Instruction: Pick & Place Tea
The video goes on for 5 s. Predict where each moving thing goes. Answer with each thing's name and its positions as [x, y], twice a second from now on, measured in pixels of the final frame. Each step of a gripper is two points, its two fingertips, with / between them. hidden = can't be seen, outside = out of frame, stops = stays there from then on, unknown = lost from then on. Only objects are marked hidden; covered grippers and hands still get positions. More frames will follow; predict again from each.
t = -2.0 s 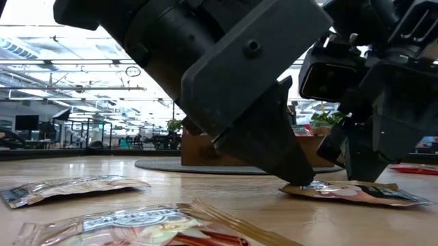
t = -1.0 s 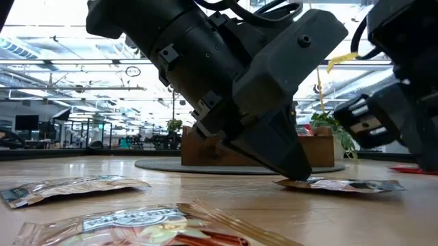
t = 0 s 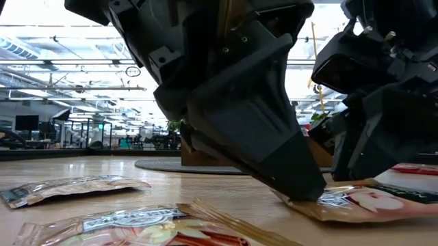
brown tea packet: [366, 202] [370, 202] [366, 187] [361, 180] [368, 180] [378, 168] [337, 94] [318, 104] [309, 91] [300, 77] [292, 64]
left gripper: [315, 197]/[305, 195] [320, 195]/[311, 195] [327, 182]/[320, 182] [326, 181]/[319, 181] [330, 180]/[323, 180] [324, 109]/[316, 109] [281, 27]/[274, 30] [300, 34]/[272, 59] [295, 48]/[274, 64] [290, 62]/[276, 69] [285, 77]/[278, 74]
right gripper: [352, 180]/[312, 134] [381, 179]/[335, 128] [423, 182]/[363, 153] [384, 172]/[351, 154] [385, 178]/[348, 152] [404, 172]/[353, 137] [354, 83]/[346, 74] [339, 93]/[334, 82] [324, 70]/[334, 66] [309, 47]/[334, 49] [294, 25]/[334, 33]

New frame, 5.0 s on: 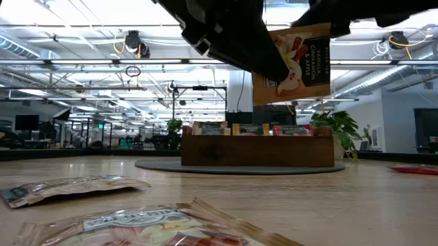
brown tea packet: [292, 64] [293, 52] [299, 51] [282, 133] [264, 172] [255, 172] [242, 172] [246, 171] [255, 168] [257, 164] [262, 139]
wooden tea box: [257, 148] [257, 148] [257, 148] [257, 148] [257, 148] [249, 148] [237, 148] stops
round grey mat: [240, 166] [240, 166] [240, 166] [240, 166] [240, 166] [232, 166] [222, 165] stops
left gripper: [285, 77]/[278, 74] [287, 64]/[281, 64] [295, 61]/[289, 63] [289, 68]/[283, 69] [260, 107]/[255, 107] [254, 144]/[248, 143] [238, 160]/[233, 159] [231, 160]/[226, 160] [239, 173]/[233, 173] [241, 176]/[235, 176] [228, 158]/[223, 157]
right gripper: [294, 25]/[334, 33] [328, 53]/[353, 78] [333, 33]/[341, 79] [306, 60]/[326, 87] [311, 95]/[328, 106] [291, 121]/[320, 135] [278, 140]/[312, 151] [283, 157]/[314, 160] [274, 164]/[298, 166] [269, 164]/[293, 167] [269, 146]/[279, 145]

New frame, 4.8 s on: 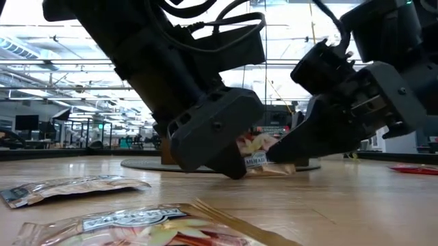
brown tea packet: [262, 152] [261, 120] [283, 64] [284, 64] [273, 78] [263, 67] [266, 74] [255, 77] [216, 68] [196, 95] [194, 128]
left gripper: [241, 176]/[235, 176] [209, 131]/[204, 129] [253, 10]/[235, 23] [290, 45]/[274, 59] [258, 65]/[252, 64] [247, 59]/[242, 59] [250, 64]/[245, 64] [214, 31]/[205, 41] outside [49, 51]/[45, 60] [55, 63]/[51, 72]
right gripper: [268, 156]/[279, 156] [272, 131]/[279, 128] [296, 84]/[301, 79] [297, 83]/[302, 79] [306, 103]/[311, 82] [297, 59]/[315, 85] [282, 56]/[296, 74] [275, 66]/[282, 67] [231, 56]/[236, 55] [200, 83]/[205, 81] [200, 120]/[204, 118]

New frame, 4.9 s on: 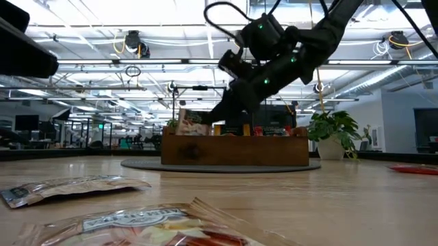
brown tea packet: [194, 128] [194, 128] [193, 127] [193, 126] [193, 126] [191, 137] [190, 143] stops
left gripper: [56, 63]/[52, 72] [52, 63]/[48, 72] [54, 64]/[50, 73] [63, 67]/[57, 76] [66, 67]/[59, 78] [71, 69]/[64, 80] [73, 71]/[65, 82] [70, 73]/[63, 84] [70, 73]/[63, 84] [146, 44]/[140, 54] [239, 34]/[232, 43]
right gripper: [200, 120]/[204, 118] [201, 120]/[205, 119] [201, 118]/[205, 117] [200, 118]/[204, 117] [201, 119]/[205, 118] [198, 129]/[202, 129] [195, 136]/[200, 136] [195, 122]/[201, 122] [220, 81]/[227, 80] [296, 59]/[309, 69] [346, 51]/[348, 70]

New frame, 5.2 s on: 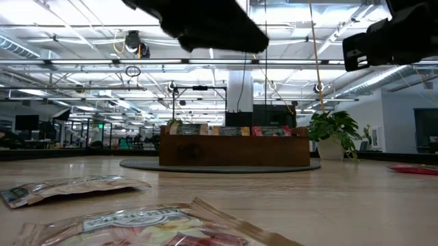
left gripper: [267, 41]/[259, 49] [265, 46]/[258, 54] [264, 48]/[258, 58] [267, 45]/[259, 55] [270, 40]/[261, 51] [272, 47]/[264, 56] [272, 55]/[264, 63] [269, 56]/[261, 65] [267, 58]/[259, 68] [259, 69]/[251, 77] [244, 53]/[237, 61]
right gripper: [356, 46]/[348, 67] [357, 44]/[349, 68] [359, 42]/[350, 70] [358, 41]/[350, 71] [358, 41]/[350, 71] [359, 47]/[351, 76] [365, 57]/[353, 82] [373, 63]/[356, 88] [381, 68]/[359, 93] [400, 52]/[380, 75] [437, 72]/[408, 100]

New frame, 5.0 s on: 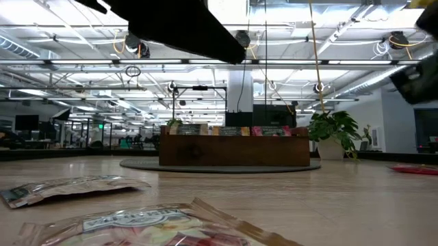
red tea packet: [417, 169] [417, 169] [417, 169] [380, 174] [397, 182] [391, 187] [386, 191] [388, 190] [378, 188] [357, 188] [357, 189]
left gripper: [244, 53]/[237, 61] [239, 18]/[231, 27] [232, 0]/[224, 3] [244, 26]/[237, 36] [272, 75]/[263, 86] [290, 101]/[279, 112] [307, 128]/[294, 137] [311, 125]/[294, 139] [311, 130]/[293, 146] [310, 145]/[291, 162] [318, 150]/[293, 171]
right gripper: [437, 72]/[408, 100] [400, 113]/[397, 82] [423, 163]/[413, 109] [378, 167]/[368, 119] [397, 175]/[359, 124] [396, 170]/[350, 110] [396, 165]/[341, 96] [422, 185]/[346, 106] [424, 200]/[340, 112] [396, 206]/[322, 112] [396, 206]/[322, 112]

